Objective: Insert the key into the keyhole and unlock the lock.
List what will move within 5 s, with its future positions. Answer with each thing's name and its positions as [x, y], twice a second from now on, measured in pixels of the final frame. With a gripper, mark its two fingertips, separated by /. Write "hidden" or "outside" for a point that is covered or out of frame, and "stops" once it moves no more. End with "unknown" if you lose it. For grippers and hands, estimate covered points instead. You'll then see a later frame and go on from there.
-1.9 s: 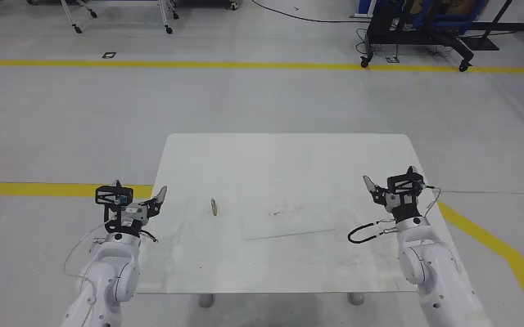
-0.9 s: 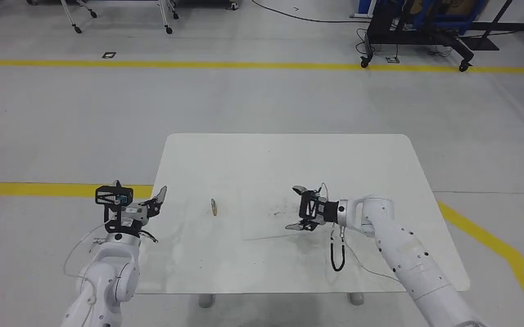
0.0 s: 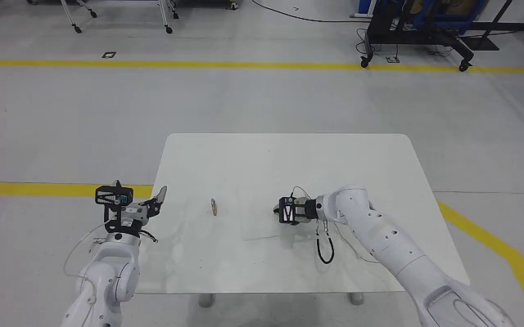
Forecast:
small metal key: [278, 211] [282, 207] [282, 207] [282, 207] [282, 206] [285, 202] [287, 199] [279, 195] [273, 192] stops
robot's left gripper: [118, 181]/[170, 187] [118, 181]/[170, 187] [139, 171]/[191, 187] [191, 165]/[226, 197] [245, 177]/[258, 216] [245, 176]/[261, 214] [240, 171]/[262, 207] [228, 169]/[247, 209] [266, 180]/[272, 221] [272, 192]/[274, 212] [271, 198]/[271, 199]
robot's right gripper: [274, 213]/[274, 212] [278, 208]/[278, 208] [278, 208]/[278, 208] [278, 208]/[278, 208] [278, 208]/[278, 208] [278, 205]/[278, 204] [285, 199]/[285, 199] [281, 194]/[282, 193] [273, 190]/[273, 190] stops

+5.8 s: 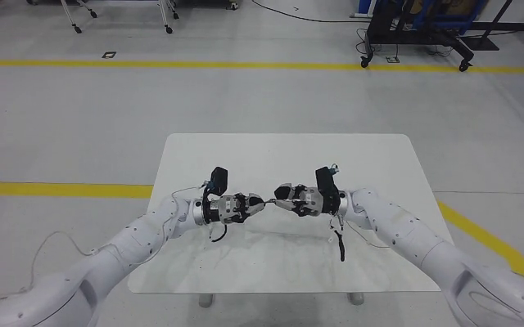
robot's left gripper: [266, 204]/[266, 205] [268, 205]/[268, 206] [265, 195]/[266, 212] [242, 175]/[250, 215] [236, 172]/[251, 213] [193, 191]/[221, 228] [196, 197]/[223, 224] [206, 194]/[228, 214] [221, 201]/[221, 201] [222, 199]/[222, 199] [218, 195]/[227, 206]
robot's right gripper: [275, 204]/[275, 191] [270, 203]/[270, 203] [271, 204]/[271, 204] [275, 201]/[275, 201] stops

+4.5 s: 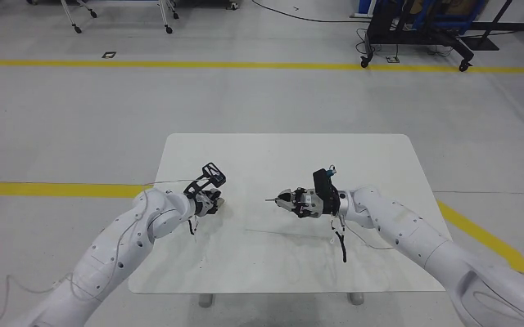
small metal key: [273, 199] [273, 199] [273, 199] [272, 198] [265, 192] [259, 187] [252, 183] [255, 176] [262, 168] [267, 161] [265, 156]
brass padlock: [219, 201] [220, 200] [221, 199] [222, 188] [229, 170] [236, 166] [232, 157] [237, 161] [242, 163] [244, 161] [252, 165]
robot's left gripper: [222, 199]/[222, 199] [218, 195]/[227, 206] [223, 198]/[223, 198] [222, 191]/[223, 191] [226, 165]/[226, 165] [237, 166]/[237, 166] [219, 145]/[218, 145] [234, 159]/[233, 159] [238, 160]/[237, 160] [238, 157]/[237, 157] [246, 162]/[246, 161]
robot's right gripper: [275, 201]/[275, 201] [275, 201]/[275, 201] [275, 201]/[275, 201] [275, 201]/[275, 201] [266, 190]/[266, 190] [263, 188]/[263, 187] [258, 186]/[258, 185] [256, 176]/[256, 176] [263, 173]/[263, 173] [269, 163]/[269, 162] [279, 151]/[279, 151]

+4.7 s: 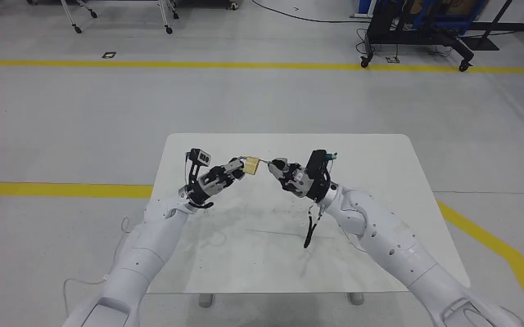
small metal key: [266, 162] [264, 153] [254, 157] [257, 154] [257, 156] [254, 162] [251, 168] stops
brass padlock: [249, 165] [254, 165] [237, 172] [235, 166] [235, 163] [237, 162] [239, 161] stops
robot's left gripper: [242, 160]/[241, 160] [247, 160]/[246, 160] [245, 158]/[245, 158] [242, 152]/[242, 152] [242, 150]/[242, 150] [238, 148]/[238, 148] [242, 148]/[242, 148] stops
robot's right gripper: [268, 164]/[269, 163] [267, 155]/[267, 154] [256, 159]/[256, 158] [262, 152]/[262, 152] [258, 166]/[258, 165] [253, 169]/[253, 169] stops

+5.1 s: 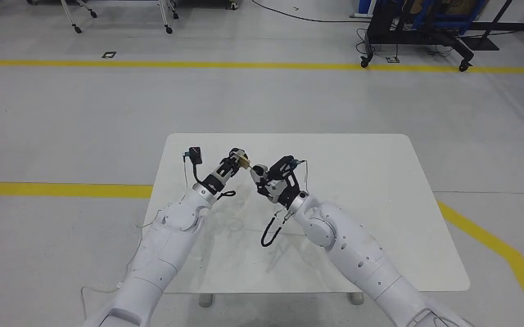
robot's right gripper: [250, 169]/[251, 169] [250, 169]/[250, 169] [246, 172]/[258, 164] [253, 171]/[256, 169] [253, 168]/[254, 168] [247, 174]/[263, 164] [257, 170]/[263, 173] [256, 166]/[254, 172] [257, 167]/[256, 168] [261, 167]/[261, 167] [262, 170]/[261, 170]

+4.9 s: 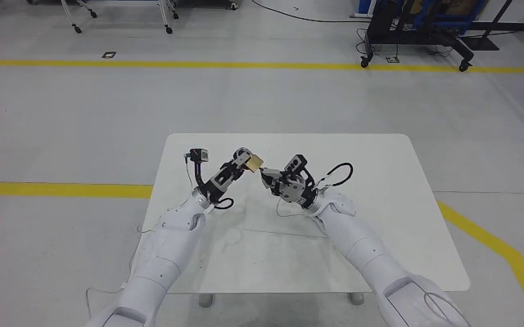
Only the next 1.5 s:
small metal key: [260, 168] [260, 169] [272, 186] [285, 203]
brass padlock: [252, 162] [252, 163] [266, 180] [279, 196]
robot's left gripper: [248, 151]/[248, 151] [247, 152]/[247, 152] [264, 165]/[264, 165] [281, 191]/[286, 190]
robot's right gripper: [262, 169]/[261, 170] [263, 167]/[260, 171] [301, 153]/[298, 156] [329, 152]/[327, 153]

